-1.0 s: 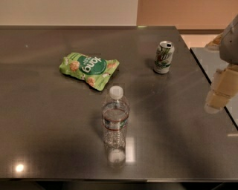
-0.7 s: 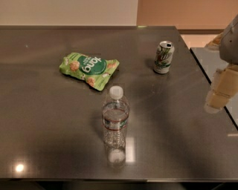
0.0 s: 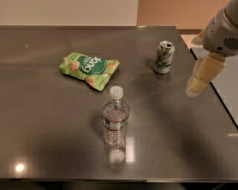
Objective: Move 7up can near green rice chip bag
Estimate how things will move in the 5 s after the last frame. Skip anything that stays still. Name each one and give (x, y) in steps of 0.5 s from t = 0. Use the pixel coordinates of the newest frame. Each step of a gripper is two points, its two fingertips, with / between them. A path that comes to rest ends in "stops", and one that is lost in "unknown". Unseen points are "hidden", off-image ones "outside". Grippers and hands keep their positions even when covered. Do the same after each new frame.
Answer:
7up can: (164, 58) (164, 58) (164, 58) (164, 58) (164, 58) (164, 58) (164, 58) (163, 56) (161, 54) (151, 53) (141, 56)
robot gripper: (191, 94)/(193, 42) (178, 78)/(185, 37) (169, 62)/(181, 32) (166, 57)/(178, 33) (164, 57)/(176, 36) (164, 59)/(175, 39) (162, 60)/(171, 42) (162, 57)/(167, 45) (160, 53)/(163, 43) (150, 53)/(153, 42) (140, 56)/(143, 45)

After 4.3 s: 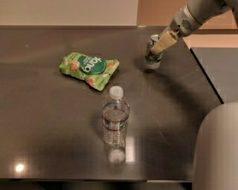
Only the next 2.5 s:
7up can: (154, 52) (144, 55) (134, 59) (126, 62) stops
robot gripper: (153, 52)/(157, 41) (143, 55)/(146, 44) (133, 59)/(136, 47) (125, 62)/(128, 49) (124, 63)/(126, 50) (124, 63)/(126, 50)

